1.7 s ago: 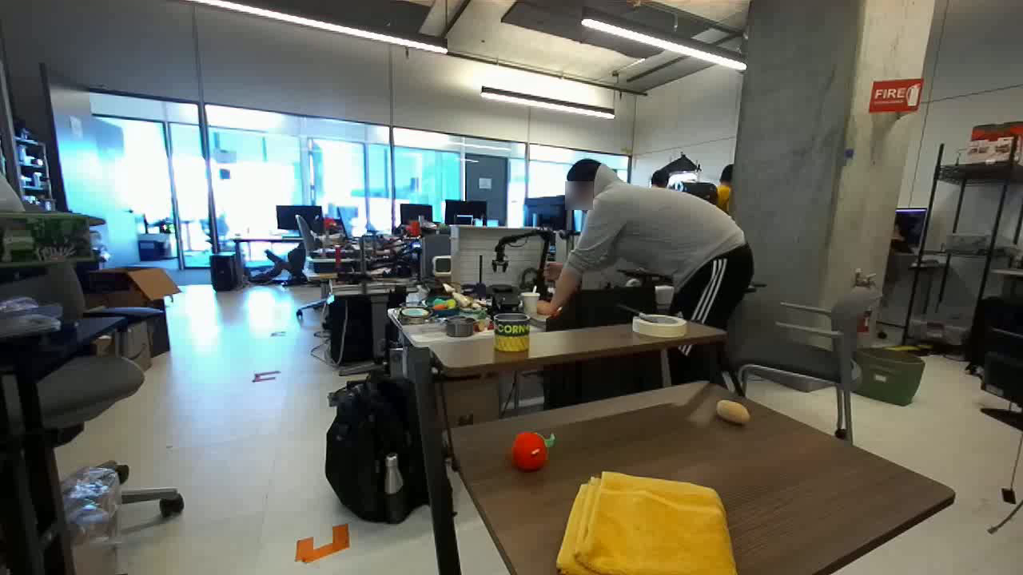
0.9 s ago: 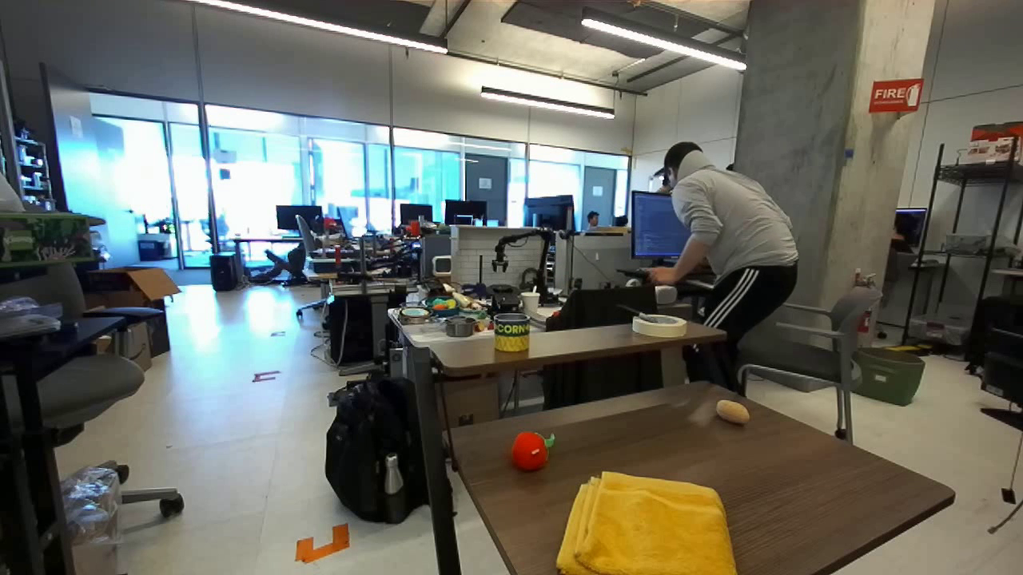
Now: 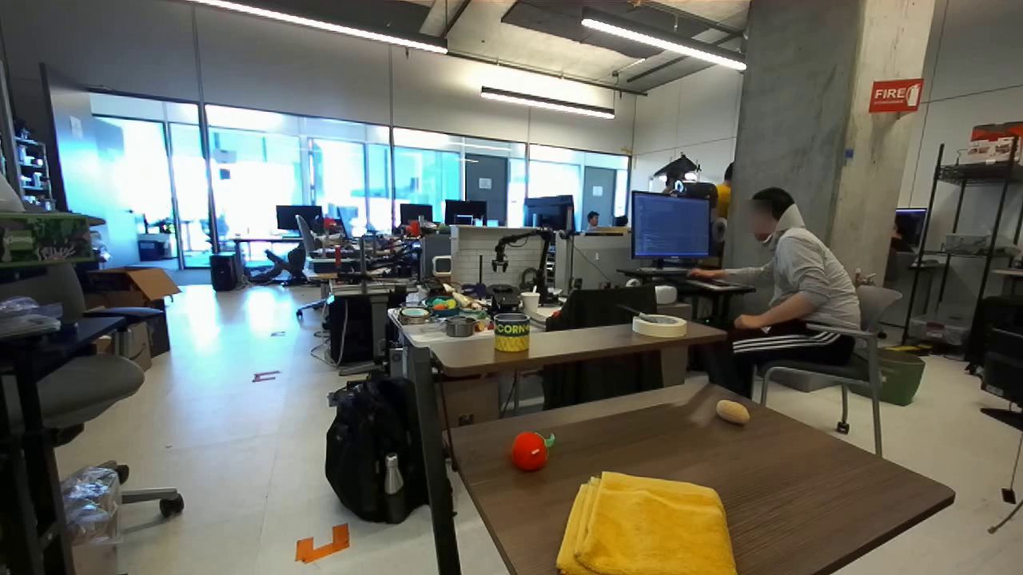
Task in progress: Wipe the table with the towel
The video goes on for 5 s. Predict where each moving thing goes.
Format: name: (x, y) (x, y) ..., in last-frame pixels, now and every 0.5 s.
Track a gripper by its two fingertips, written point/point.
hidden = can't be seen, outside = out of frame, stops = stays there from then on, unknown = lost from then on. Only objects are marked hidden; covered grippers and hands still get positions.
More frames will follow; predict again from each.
yellow towel: (647, 530) (647, 530) (647, 530) (647, 530) (647, 530) (647, 530) (647, 530) (648, 531) (649, 527) (676, 505) (750, 469)
gripper: outside (989, 259)/(968, 240) (909, 340)/(876, 339) (888, 334)/(845, 330) (803, 405)/(743, 405) (786, 419)/(725, 420) (761, 440)/(696, 442) (689, 487)/(622, 488) (682, 512)/(619, 517) (695, 501)/(634, 505) (786, 451)/(731, 449)

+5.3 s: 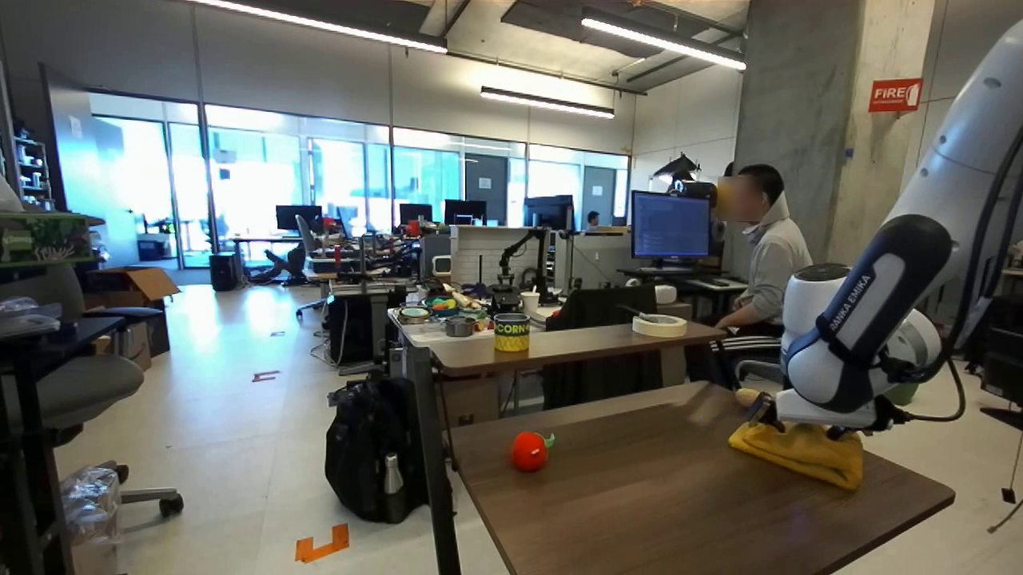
yellow towel: (799, 449) (748, 489) (737, 494) (801, 460) (778, 462) (733, 472) (678, 492) (691, 453) stops
gripper: (833, 446)/(776, 442) (777, 484)/(718, 474) (764, 491)/(704, 477) (845, 460)/(787, 449) (802, 459)/(748, 447) (768, 471)/(712, 461) (703, 490)/(645, 483) (720, 447)/(668, 436) (725, 435)/(674, 422) (736, 350)/(688, 336) (799, 373)/(748, 360)

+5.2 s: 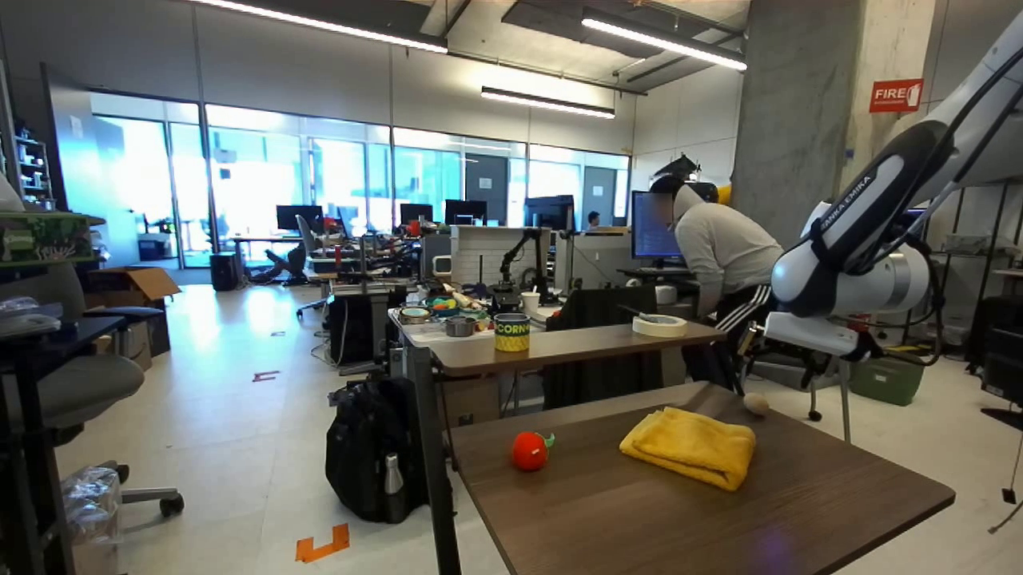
gripper: (801, 385)/(750, 372) (799, 386)/(748, 374) (801, 382)/(752, 372) (802, 384)/(753, 375) (791, 384)/(744, 380) (763, 400)/(719, 399) (773, 400)/(728, 400) (790, 387)/(745, 386) (791, 391)/(745, 390) (787, 410)/(746, 406) (763, 407)/(756, 406)

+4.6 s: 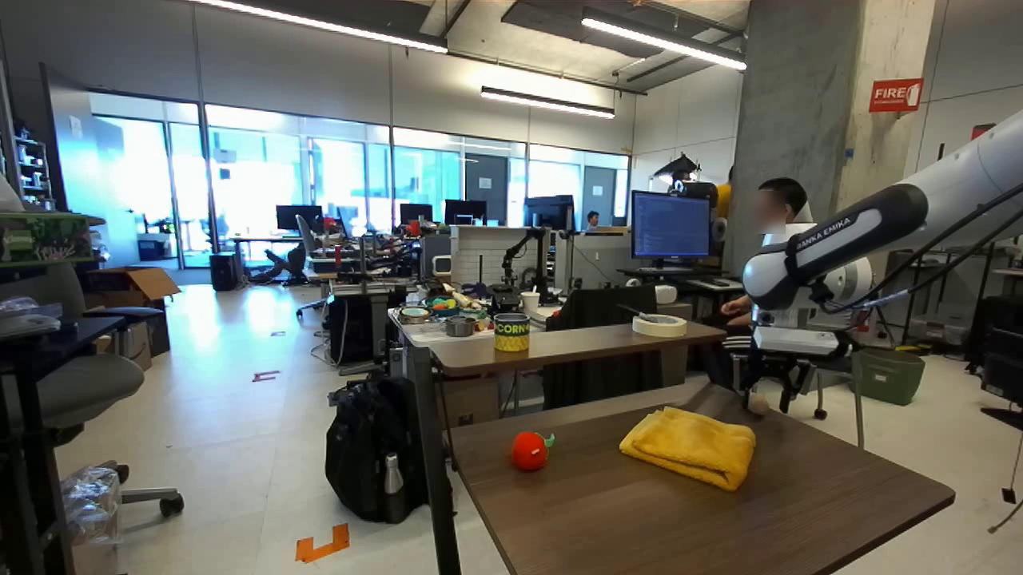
yellow towel: (689, 446) (689, 446) (689, 446) (686, 450) (675, 467) (699, 482) (721, 489) (721, 489) (721, 489) (716, 489) (710, 489)
toy potato: (756, 404) (753, 404) (714, 409) (677, 423) (660, 453) (681, 464) (702, 469) (704, 470) (706, 472) (696, 468) (680, 453)
gripper: (782, 411)/(748, 409) (759, 408)/(758, 408) (725, 392)/(725, 392) (687, 435)/(687, 435) (662, 458)/(662, 458) (718, 470)/(716, 473) (769, 442)/(765, 451) (768, 443)/(763, 453) (729, 456)/(713, 479) (693, 481)/(682, 497) (676, 460)/(675, 461)

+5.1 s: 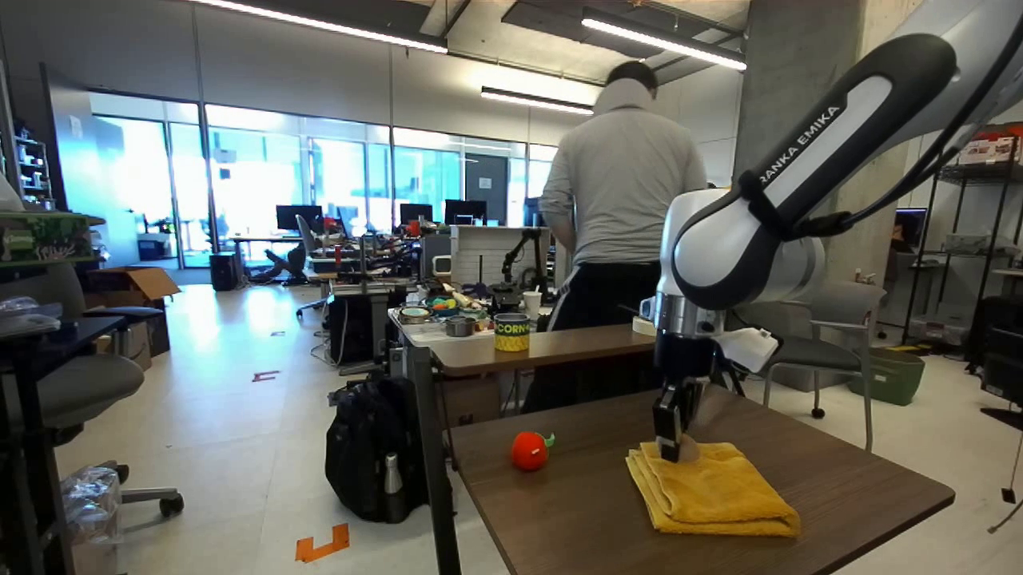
yellow towel: (710, 489) (710, 489) (710, 489) (710, 489) (710, 489) (710, 489) (710, 484) (737, 470) (751, 468) (753, 472) (741, 480)
toy potato: (678, 449) (639, 488) (630, 549) (632, 546) stops
gripper: (673, 456)/(672, 457) (631, 500)/(631, 500) (626, 563)/(626, 563) (629, 542)/(627, 565) (648, 427)/(638, 464) (735, 466)/(728, 501) (744, 486)/(731, 520) (773, 476)/(750, 497) (782, 480)/(757, 500) (798, 491)/(768, 509) (765, 491)/(718, 508)

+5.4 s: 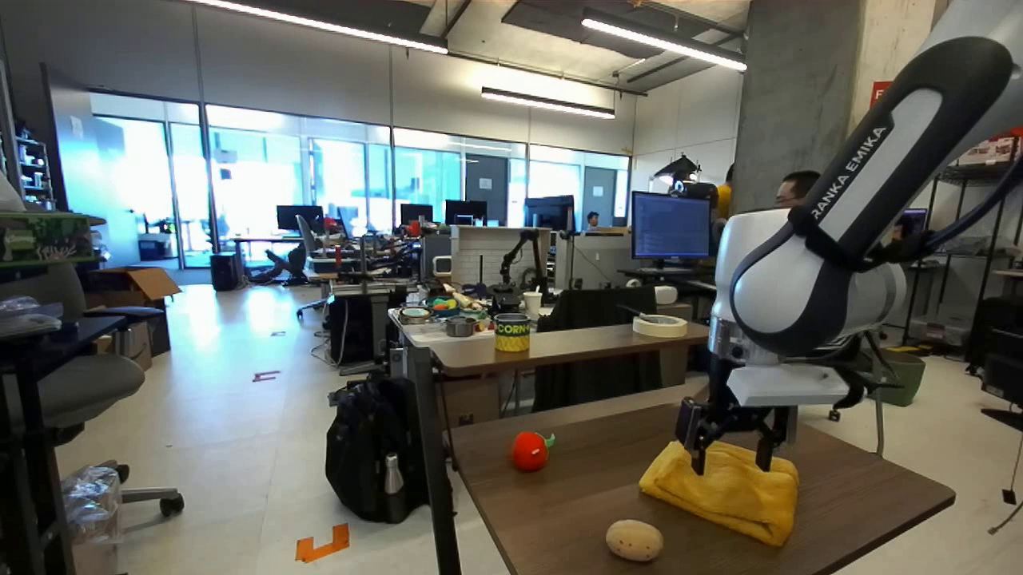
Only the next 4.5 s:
yellow towel: (724, 487) (724, 487) (724, 487) (724, 487) (725, 487) (732, 484) (750, 465) (752, 457) (741, 476) (813, 469)
gripper: (759, 467)/(700, 472) (764, 433)/(701, 430) (772, 444)/(707, 441) (778, 467)/(714, 466) (781, 469)/(717, 469) (798, 498)/(734, 494) (805, 486)/(743, 475) (819, 482)/(757, 466) (793, 504)/(728, 493) (882, 495)/(811, 484)

